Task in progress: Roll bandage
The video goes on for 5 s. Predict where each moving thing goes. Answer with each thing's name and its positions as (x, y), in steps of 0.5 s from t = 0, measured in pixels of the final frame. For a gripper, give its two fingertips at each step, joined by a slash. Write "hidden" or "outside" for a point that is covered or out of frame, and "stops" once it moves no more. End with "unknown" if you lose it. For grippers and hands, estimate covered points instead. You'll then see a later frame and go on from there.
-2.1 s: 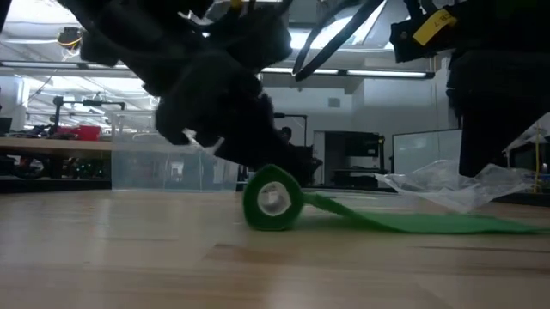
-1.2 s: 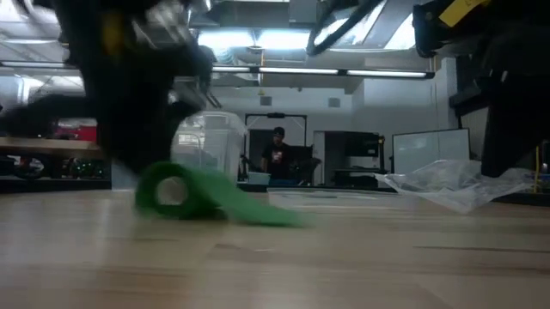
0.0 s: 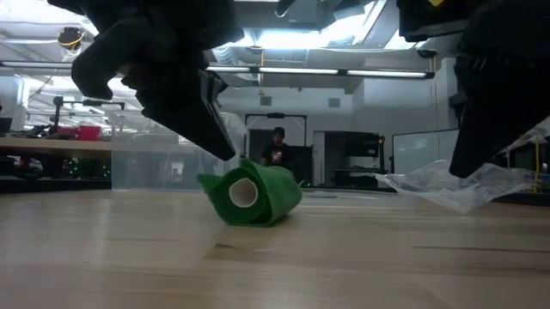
green bandage roll: (253, 194) (251, 194) (251, 194) (266, 196) (272, 197) (277, 197) stops
robot's left gripper: (232, 157)/(232, 157) (238, 156)/(235, 158) (214, 156)/(201, 154) (240, 186)/(235, 193) (242, 178)/(243, 179) (261, 180)/(266, 183) (265, 170)/(272, 176) (268, 160)/(276, 169) (267, 159)/(275, 167) (268, 160)/(275, 169) (279, 170)/(287, 181)
robot's right gripper: (462, 162)/(465, 155) (496, 157)/(496, 146) (515, 134)/(512, 124) (508, 134)/(507, 124) (466, 131)/(471, 126) (435, 128)/(443, 125) (433, 127)/(442, 125) (432, 127)/(441, 128) (430, 126)/(439, 127) (415, 120)/(426, 123) (417, 120)/(427, 124)

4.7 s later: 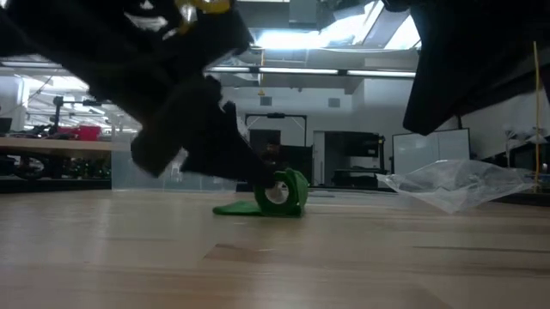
green bandage roll: (275, 194) (281, 195) (287, 195) (290, 194) (292, 193) (295, 191) (295, 191) (296, 191) (301, 188) (296, 161) (285, 83)
robot's left gripper: (269, 173)/(275, 183) (280, 169)/(288, 180) (286, 164)/(295, 173) (287, 171)/(297, 179) (283, 186)/(291, 198) (278, 189)/(290, 198) (280, 188)/(295, 193) (281, 188)/(296, 191) (286, 190)/(287, 191) (269, 160)/(269, 160) (234, 41)/(234, 41)
robot's right gripper: (412, 118)/(423, 123) (417, 120)/(427, 124) (419, 121)/(429, 125) (419, 121)/(428, 125) (413, 118)/(423, 123) (412, 117)/(422, 123) (412, 117)/(422, 123) (405, 114)/(416, 120) (405, 113)/(416, 120) (407, 115)/(418, 121) (362, 82)/(378, 91)

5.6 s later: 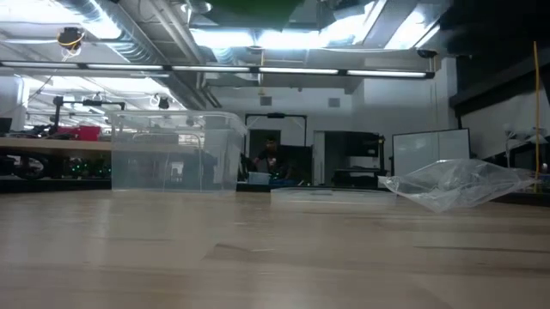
green bandage roll: (262, 2) hidden hidden hidden hidden hidden hidden hidden hidden (299, 1) (304, 6)
robot's left gripper: outside outside outside outside outside outside outside outside outside outside (271, 2)/(271, 2)
robot's right gripper: (443, 9)/(453, 32) (477, 92)/(489, 113) (442, 166)/(467, 177) (381, 100)/(397, 113) outside/(405, 5) outside outside outside outside outside/(432, 0) (367, 3)/(367, 3)

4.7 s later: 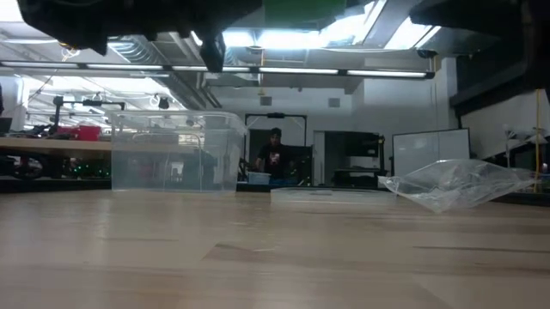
green bandage roll: (303, 3) (304, 8) (279, 40) (262, 58) (261, 56) (261, 45) (261, 24) (260, 9) (260, 3) (256, 1) (255, 1)
robot's left gripper: outside (271, 4)/(271, 4) (272, 14)/(272, 14) (241, 62)/(241, 62) (241, 47)/(241, 47) (241, 45)/(241, 45) (238, 25)/(238, 25) outside outside stops
robot's right gripper: (414, 4)/(414, 4) outside outside (292, 50)/(292, 51) (303, 53)/(303, 54) (294, 54)/(296, 61) (291, 47)/(295, 68) (289, 14)/(289, 40) outside/(286, 27) (276, 3)/(273, 31) outside/(259, 16)

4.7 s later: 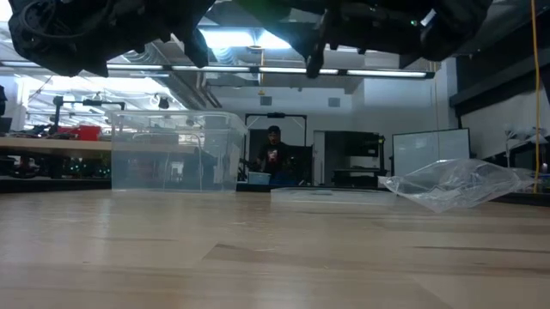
green bandage roll: (255, 1) (255, 1) (256, 1) (262, 3) (285, 37) (328, 108) (372, 179) (390, 188) (406, 199) (414, 205) (416, 208)
robot's left gripper: outside outside outside outside (235, 45)/(235, 45) (226, 86)/(226, 86) (193, 105)/(193, 105) (233, 102)/(233, 102) (351, 141)/(351, 141) (385, 186)/(385, 186) (379, 201)/(379, 201)
robot's right gripper: outside/(265, 19) outside/(260, 9) outside outside outside (386, 32)/(386, 32) (441, 80)/(441, 80) outside outside outside outside

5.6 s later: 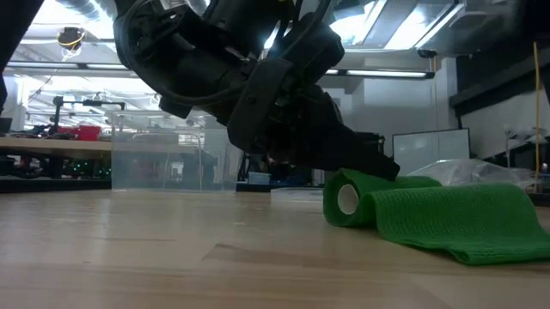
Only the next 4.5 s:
green bandage roll: (419, 212) (423, 215) (416, 208) (412, 206) (421, 207) (428, 209) hidden (548, 232) (518, 224) (487, 216)
robot's left gripper: (387, 193)/(387, 193) (386, 193)/(386, 193) (385, 192)/(385, 192) (379, 200)/(379, 200) (384, 193)/(384, 193) (408, 152)/(408, 152) (410, 119)/(410, 119) outside outside (531, 177)/(531, 177)

